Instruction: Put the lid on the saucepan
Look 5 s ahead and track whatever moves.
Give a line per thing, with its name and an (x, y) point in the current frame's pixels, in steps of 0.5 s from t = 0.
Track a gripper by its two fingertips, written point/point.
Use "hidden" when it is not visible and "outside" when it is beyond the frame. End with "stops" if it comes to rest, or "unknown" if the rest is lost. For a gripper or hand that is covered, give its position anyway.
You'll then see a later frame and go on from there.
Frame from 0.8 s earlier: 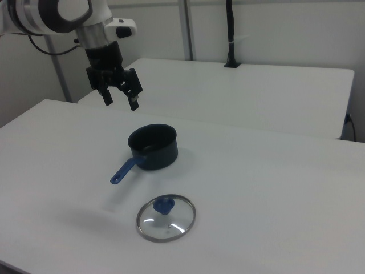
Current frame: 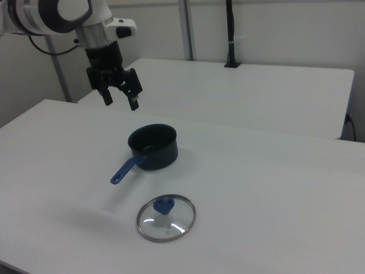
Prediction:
glass lid with blue knob: (166, 217) (166, 217) (166, 217) (166, 217) (166, 217) (166, 217) (165, 217) (164, 216) (163, 208) (166, 167) (168, 133)
gripper: (135, 109)/(112, 104) (135, 109)/(112, 104) (135, 109)/(112, 104) (136, 109)/(112, 104) (147, 113)/(117, 113) (171, 158)/(135, 159) (182, 203)/(150, 204) (176, 211)/(149, 206) (172, 207)/(155, 203) (186, 170)/(169, 166) (176, 125)/(162, 121)

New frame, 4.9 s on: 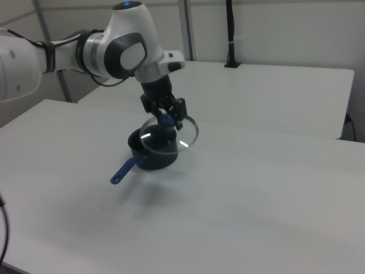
glass lid with blue knob: (169, 134) (161, 133) (153, 132) stops
gripper: (179, 128)/(165, 124) (160, 128)/(149, 124) (160, 129)/(150, 124) (160, 134)/(150, 128) (158, 131)/(149, 126) (158, 125)/(149, 120) (158, 128)/(149, 123) (160, 129)/(149, 123) (156, 109)/(142, 102) (138, 96)/(118, 89) (131, 104)/(107, 99)

